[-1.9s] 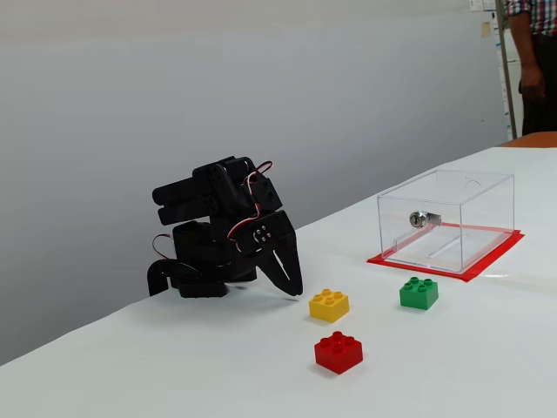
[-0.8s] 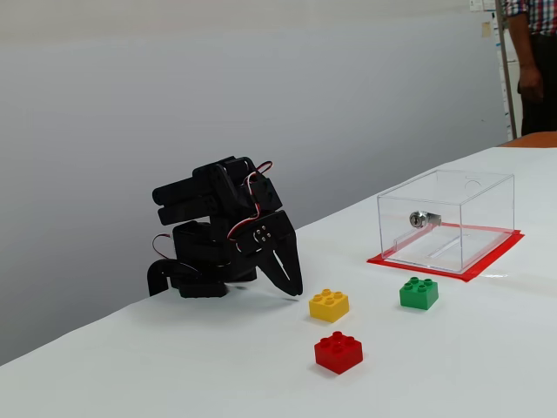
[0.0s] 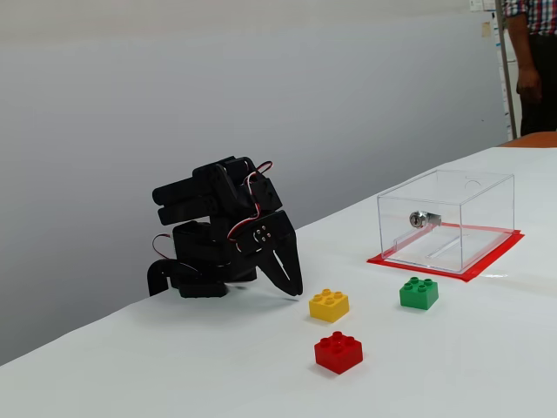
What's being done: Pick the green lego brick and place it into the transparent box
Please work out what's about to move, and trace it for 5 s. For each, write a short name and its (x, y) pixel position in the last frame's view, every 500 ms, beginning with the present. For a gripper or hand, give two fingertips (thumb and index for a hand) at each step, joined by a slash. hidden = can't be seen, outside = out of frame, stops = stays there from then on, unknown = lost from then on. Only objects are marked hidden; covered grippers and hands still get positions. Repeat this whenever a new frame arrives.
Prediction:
gripper: (294, 304)/(294, 304) (294, 304)/(294, 304) (298, 289)/(298, 290) (322, 267)/(322, 267) (353, 246)/(352, 246) (381, 246)/(380, 248) (387, 257)/(362, 280) (407, 259)/(386, 286) (416, 270)/(397, 298) (428, 283)/(410, 311) (424, 291)/(405, 319)

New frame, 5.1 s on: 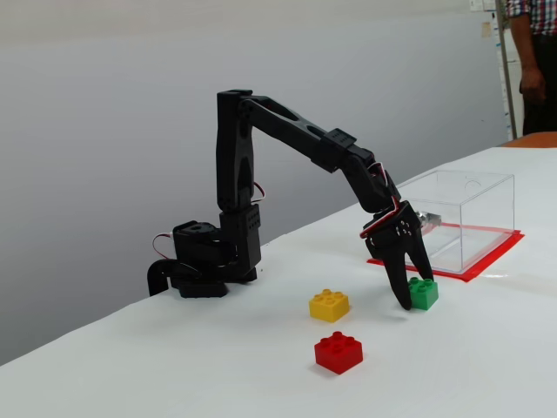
green lego brick: (419, 293) (424, 288) (424, 290) (424, 290) (430, 271) (441, 203) (434, 140) (435, 117) (442, 124) (452, 150) (455, 202)
bystander's hand: (544, 97)/(537, 103) (543, 97)/(536, 103) (543, 97)/(536, 103) (544, 97)/(537, 103) (542, 96)/(535, 102) (541, 94)/(534, 101) (539, 92)/(533, 98) (540, 91)/(534, 97) (542, 90)/(536, 96) (545, 87)/(539, 93) (547, 86)/(540, 91)
gripper: (424, 291)/(405, 319) (425, 293)/(412, 314) (425, 298)/(415, 310) (424, 298)/(415, 311) (431, 286)/(422, 298) (448, 206)/(441, 218) (441, 141)/(437, 151) (432, 124)/(436, 131) (439, 136)/(447, 143) (440, 166)/(449, 172) (437, 168)/(456, 183)

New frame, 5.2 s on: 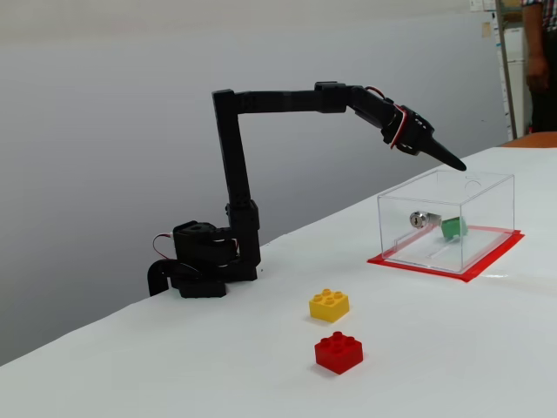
gripper: (435, 168)/(455, 183) (438, 169)/(443, 173) (434, 171)/(434, 171) (415, 140)/(415, 140) (381, 161)/(381, 161) (343, 226)/(343, 226) (335, 246)/(335, 246) (336, 253)/(336, 253) (334, 282)/(334, 282) (324, 296)/(324, 296) (298, 302)/(298, 302)

